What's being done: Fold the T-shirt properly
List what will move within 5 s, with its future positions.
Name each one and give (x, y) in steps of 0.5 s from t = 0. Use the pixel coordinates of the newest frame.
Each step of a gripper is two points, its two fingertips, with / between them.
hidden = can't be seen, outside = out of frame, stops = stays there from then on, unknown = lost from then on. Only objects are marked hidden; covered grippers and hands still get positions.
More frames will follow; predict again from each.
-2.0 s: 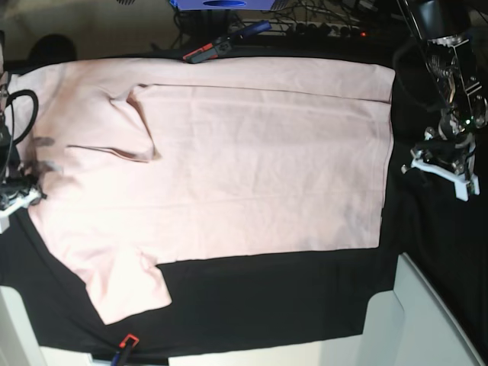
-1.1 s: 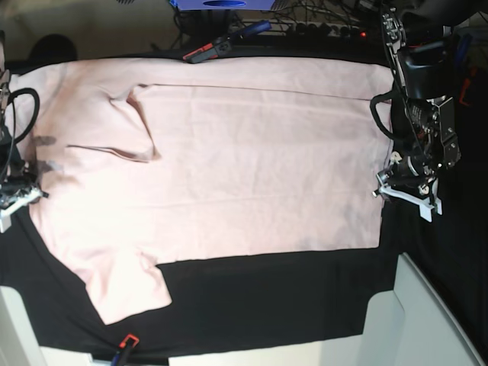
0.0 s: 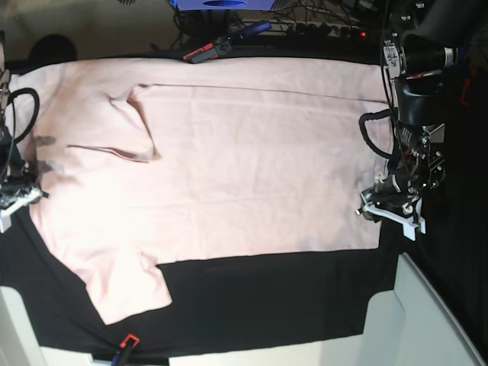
pale pink T-shirt: (202, 166) (202, 166) (202, 166) (201, 167) (198, 168) (196, 167) (191, 164) (188, 160) (182, 152) (175, 145) (173, 141)
robot's left gripper: (381, 199)/(365, 207) (401, 189)/(388, 199) (373, 199)/(357, 207) (365, 201)/(364, 202) (368, 206)/(367, 206) (370, 205)/(369, 205) (370, 195)/(369, 195) (368, 183)/(367, 183) (366, 159)/(365, 159) (364, 128)/(363, 128) (365, 128)/(364, 128)
robot's right gripper: (39, 195)/(37, 194) (39, 195)/(37, 194) (39, 195)/(37, 194) (39, 196)/(37, 196) (36, 211)/(34, 210) (28, 206)/(26, 205) (26, 204)/(25, 203) (17, 194)/(15, 193) (13, 179)/(11, 178) (20, 156)/(18, 156) (3, 144)/(1, 144)

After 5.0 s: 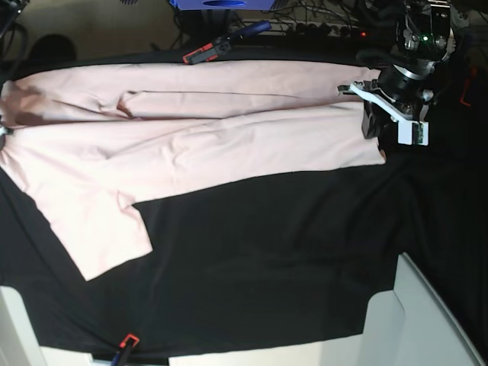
pale pink T-shirt: (173, 140) (168, 126) stops
robot's left gripper: (366, 130)/(365, 130) (389, 111)/(388, 111) (407, 112)/(390, 113) (428, 134)/(413, 137) (428, 133)/(412, 136) (427, 129)/(412, 131) (427, 129)/(412, 132) (408, 125)/(393, 130) (401, 127)/(383, 135) (391, 132)/(374, 140) (386, 145)/(386, 146)
robot's right gripper: (2, 144)/(0, 144) (9, 126)/(4, 125) outside (52, 219)/(36, 218) (86, 249)/(57, 245) (75, 217)/(47, 209) (87, 218)/(65, 212) (80, 212)/(80, 212) stops

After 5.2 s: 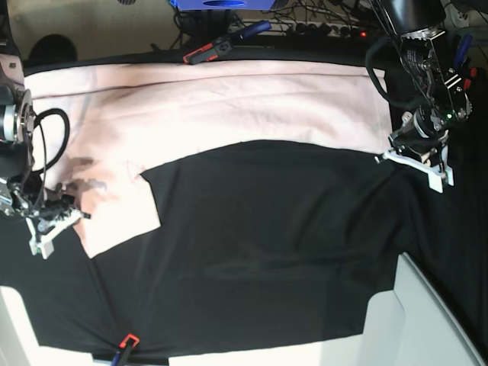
pale pink T-shirt: (168, 125) (168, 125) (168, 125) (168, 125) (169, 125) (174, 128) (184, 146) (189, 159) (193, 167) (191, 168) (187, 164)
robot's left gripper: (393, 161)/(392, 161) (396, 162)/(394, 163) (397, 134)/(379, 142) (390, 128)/(373, 137) (373, 142)/(366, 145) (379, 169)/(378, 169) (390, 196)/(389, 197) (395, 229)/(394, 230) (398, 248)/(397, 248) (397, 245)/(396, 246) (396, 233)/(394, 234)
robot's right gripper: (81, 213)/(80, 212) (81, 214)/(80, 214) (81, 214)/(80, 214) (81, 213)/(80, 213) (81, 214)/(80, 214) (80, 217)/(79, 217) (63, 254)/(63, 254) (36, 265)/(35, 264) (16, 293)/(15, 293) (4, 302)/(4, 302) outside

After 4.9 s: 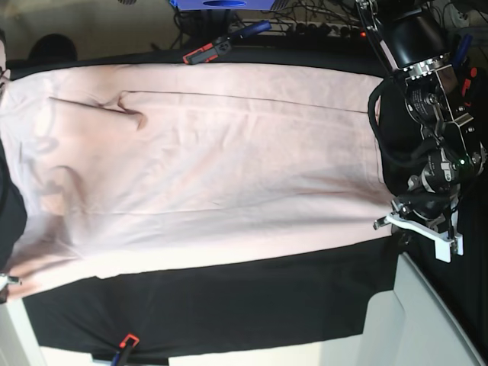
pale pink T-shirt: (188, 168) (187, 151) (184, 135) (181, 127) (179, 125) (180, 123) (182, 121) (184, 119) stops
robot's left gripper: (396, 233)/(394, 234) (396, 224)/(394, 225) (385, 176)/(384, 177) (357, 152)/(356, 152) (369, 149)/(368, 149) (365, 138)/(363, 138) (365, 138)/(364, 138) (366, 137)/(364, 137) (365, 133)/(364, 134) (365, 130)/(364, 130) (365, 118)/(364, 119)
robot's right gripper: (4, 295)/(4, 295) outside outside outside outside outside (1, 106)/(1, 106) (1, 86)/(0, 86) (5, 74)/(4, 73) (14, 67)/(14, 67) (29, 89)/(28, 88)

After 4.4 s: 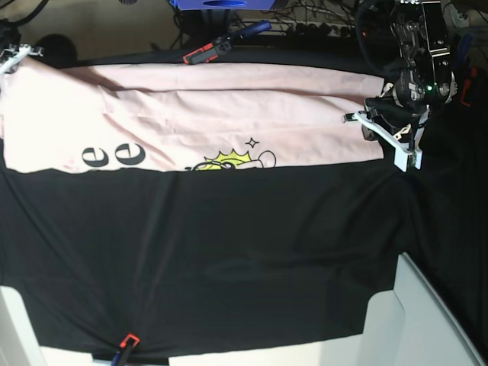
robot's left gripper: (365, 131)/(363, 131) (365, 119)/(364, 119) (366, 119)/(365, 119) (365, 116)/(364, 116) (376, 131)/(358, 132) (401, 132)/(386, 136) (363, 137)/(363, 137) (363, 132)/(362, 132) (355, 126)/(355, 126) stops
robot's right gripper: (15, 65)/(14, 65) (28, 91)/(27, 91) (25, 101)/(24, 101) (23, 122)/(22, 122) (31, 125)/(13, 121) (12, 169)/outside (29, 169)/(14, 164) (16, 171)/(1, 166) (24, 165)/(9, 160) (18, 164)/(16, 163) (6, 167)/(5, 167)

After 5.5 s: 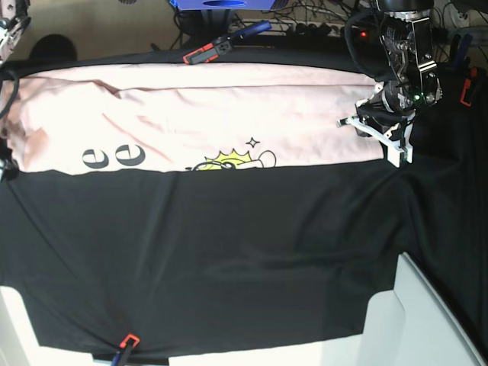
robot's left gripper: (356, 127)/(356, 127) (356, 127)/(356, 127) (356, 127)/(356, 127) (356, 127)/(356, 127) (356, 127)/(356, 127) (357, 128)/(356, 128) (407, 138)/(384, 141) (411, 109)/(382, 114) (399, 109)/(372, 117) (370, 123)/(343, 128) (353, 118)/(351, 119)
robot's right gripper: (17, 172)/outside (30, 167)/(11, 157) (22, 164)/(19, 162) (14, 163)/(11, 162) (12, 160)/(10, 159) outside (22, 148)/(19, 148) (27, 135)/(24, 135) (32, 132)/(29, 132) stops

